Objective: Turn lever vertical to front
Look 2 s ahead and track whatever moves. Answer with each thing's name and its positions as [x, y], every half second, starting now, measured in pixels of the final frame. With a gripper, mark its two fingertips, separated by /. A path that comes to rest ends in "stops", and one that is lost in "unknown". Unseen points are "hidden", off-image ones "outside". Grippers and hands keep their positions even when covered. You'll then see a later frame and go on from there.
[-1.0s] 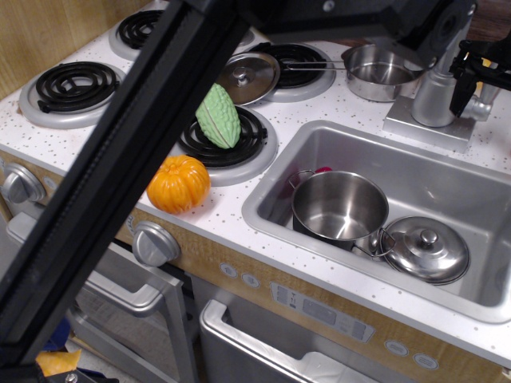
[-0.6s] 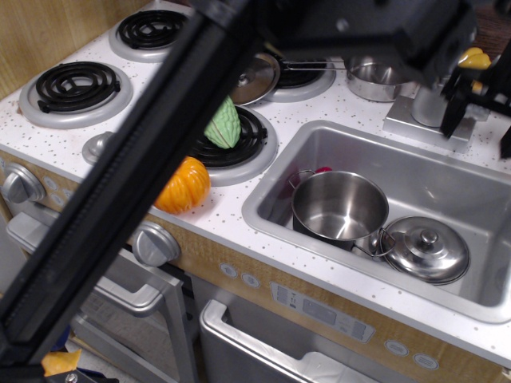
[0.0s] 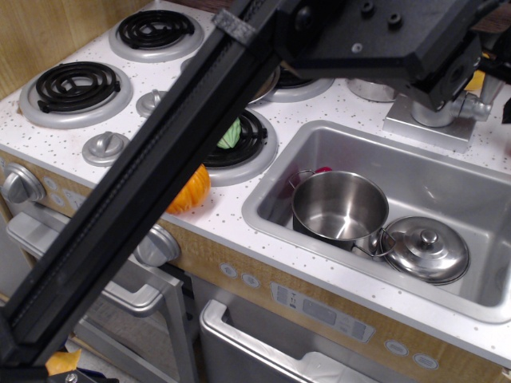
black robot gripper: [505, 124]/[509, 141] outside outside outside [468, 107]/[497, 116]

